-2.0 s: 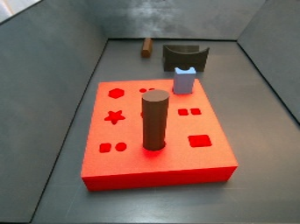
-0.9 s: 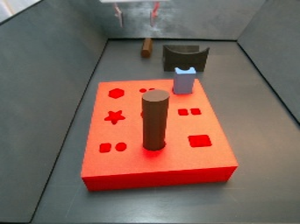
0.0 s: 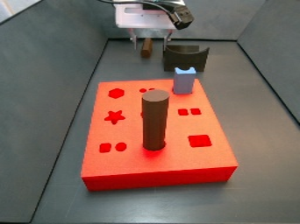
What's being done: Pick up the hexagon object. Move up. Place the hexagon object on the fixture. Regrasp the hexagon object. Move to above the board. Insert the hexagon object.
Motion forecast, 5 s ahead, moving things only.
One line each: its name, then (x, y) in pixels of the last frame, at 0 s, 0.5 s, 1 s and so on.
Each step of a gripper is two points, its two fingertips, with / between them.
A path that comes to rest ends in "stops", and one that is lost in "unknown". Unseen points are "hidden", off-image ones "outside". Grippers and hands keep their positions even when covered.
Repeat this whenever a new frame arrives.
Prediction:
brown hexagonal peg: (147, 48) (146, 48) (145, 48) (145, 48) (144, 42) (145, 31) (145, 17) (146, 4) (153, 4) (166, 10) (176, 12)
gripper: (163, 50)/(139, 50) (159, 53)/(135, 52) (152, 51)/(142, 51) (152, 51)/(141, 51) (151, 49)/(140, 49) (151, 35)/(140, 35) (152, 21)/(140, 21) (152, 2)/(139, 2) (163, 7)/(149, 7) (175, 13)/(161, 13) (184, 15)/(170, 16)

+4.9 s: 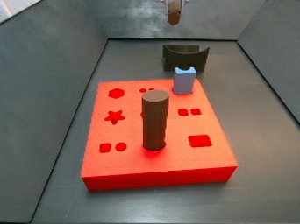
brown hexagonal peg: (174, 13) (186, 10) (188, 9) (188, 10) (188, 21) (187, 34) (186, 47) (186, 49) stops
gripper: (183, 15)/(168, 15) (194, 8)/(180, 9) (199, 6)/(184, 8) (199, 6)/(185, 7) (196, 27)/(182, 27) (194, 47)/(182, 47) (195, 47)/(182, 47) (206, 37)/(176, 36) (211, 12)/(179, 12) (215, 0)/outside (215, 2)/outside

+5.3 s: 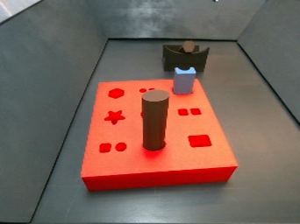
brown hexagonal peg: (186, 49) (186, 49) (186, 49) (186, 49) (186, 49) (186, 49) (186, 49) hidden hidden (187, 43) (192, 23)
gripper: (214, 2)/outside (212, 1)/outside outside outside outside (204, 7)/(173, 6) (200, 27)/(171, 28) (198, 44)/(170, 44) (198, 50)/(171, 50) (192, 43)/(180, 43) (199, 22)/(186, 23)

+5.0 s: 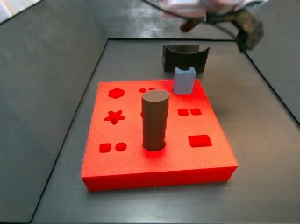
brown hexagonal peg: (192, 23) (198, 3) (196, 0) (185, 0) hidden (154, 0) (142, 9) (123, 32) (104, 55) (104, 63) (103, 72)
gripper: (199, 22)/(186, 23) outside outside outside outside outside outside (130, 26)/(107, 23) (116, 52)/(96, 49) (117, 61)/(98, 58) (115, 68)/(97, 65)

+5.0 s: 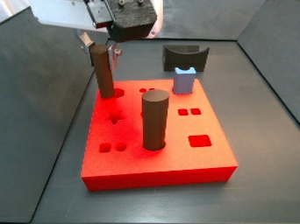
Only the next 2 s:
brown hexagonal peg: (103, 72) (105, 73) (115, 72) (117, 78) (117, 81)
red board with shaped holes: (156, 130) (156, 130) (158, 131) (163, 135) (164, 136)
dark brown oval peg: (155, 121) (155, 121) (157, 122) (165, 126) (167, 126)
gripper: (115, 68)/(97, 65) (117, 69)/(99, 67) (126, 67)/(108, 65) (129, 75)/(111, 73) (128, 78)/(109, 76)

